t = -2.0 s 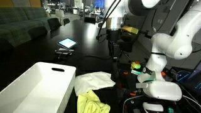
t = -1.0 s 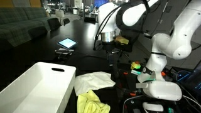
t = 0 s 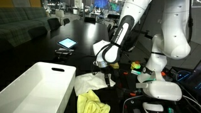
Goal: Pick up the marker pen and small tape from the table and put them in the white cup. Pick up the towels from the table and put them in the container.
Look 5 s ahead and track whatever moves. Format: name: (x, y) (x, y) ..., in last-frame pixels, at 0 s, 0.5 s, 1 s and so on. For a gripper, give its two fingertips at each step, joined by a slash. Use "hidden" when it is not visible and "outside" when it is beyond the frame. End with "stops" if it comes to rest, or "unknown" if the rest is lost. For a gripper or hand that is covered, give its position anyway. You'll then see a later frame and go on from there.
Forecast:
white towel: (93, 82) (93, 82) (93, 83) (92, 82) (90, 81) (91, 79) (93, 73) (89, 62) (79, 56) (69, 49) (58, 47)
gripper: (108, 79)/(109, 86) (106, 83)/(106, 90) (105, 86)/(105, 91) (103, 83)/(103, 84) (102, 77)/(103, 78) (101, 70)/(101, 71) (99, 66)/(98, 67) (95, 47)/(95, 47) (93, 36)/(93, 36) (83, 26)/(82, 26) (61, 26)/(60, 26)

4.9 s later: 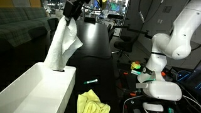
white towel: (62, 45) (47, 55) (39, 67) (45, 101) stops
gripper: (66, 25)/(65, 25) (48, 33)/(47, 34) (38, 45)/(36, 46) (42, 47)/(38, 54) (67, 54)/(67, 63) (86, 66)/(87, 73) (90, 71)/(91, 78) (91, 75)/(92, 82) (92, 79)/(94, 86) (92, 79)/(94, 86) (90, 78)/(92, 85)

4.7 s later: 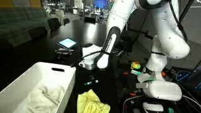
green marker pen: (91, 83) (91, 82) (91, 82) (91, 82) (90, 79) (90, 78) (90, 75) (88, 74) (85, 75) (81, 79) (74, 85)
gripper: (91, 78)/(93, 85) (90, 77)/(92, 85) (89, 77)/(91, 84) (89, 77)/(91, 84) (89, 79)/(89, 81) (89, 78)/(90, 80) (89, 75)/(90, 77) (87, 74)/(87, 76) (83, 76)/(84, 78) (79, 82)/(80, 83) (71, 87)/(72, 89)

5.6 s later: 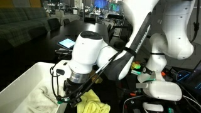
gripper: (67, 101)/(68, 102) (66, 111)/outside outside outside outside outside outside outside outside outside outside

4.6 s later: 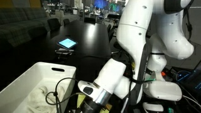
gripper: outside outside outside outside (87, 111)/outside (90, 109)/outside (95, 100)/outside (102, 100)/outside (100, 93)/(105, 106) (101, 96)/(105, 109) (102, 99)/(106, 111)

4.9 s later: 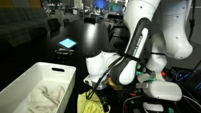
yellow towel: (92, 104) (91, 104) (90, 104) (90, 104) (91, 103) (96, 100) (101, 93) (101, 85) (98, 82) (90, 81) (86, 80)
gripper: (102, 98)/(106, 111) (101, 99)/(105, 110) (99, 98)/(101, 108) (99, 102)/(99, 105) (100, 102)/(100, 104) (104, 95)/(105, 97) (108, 84)/(108, 85) (109, 77)/(108, 79) (104, 76)/(103, 77) (97, 74)/(96, 75) (93, 73)/(92, 74)

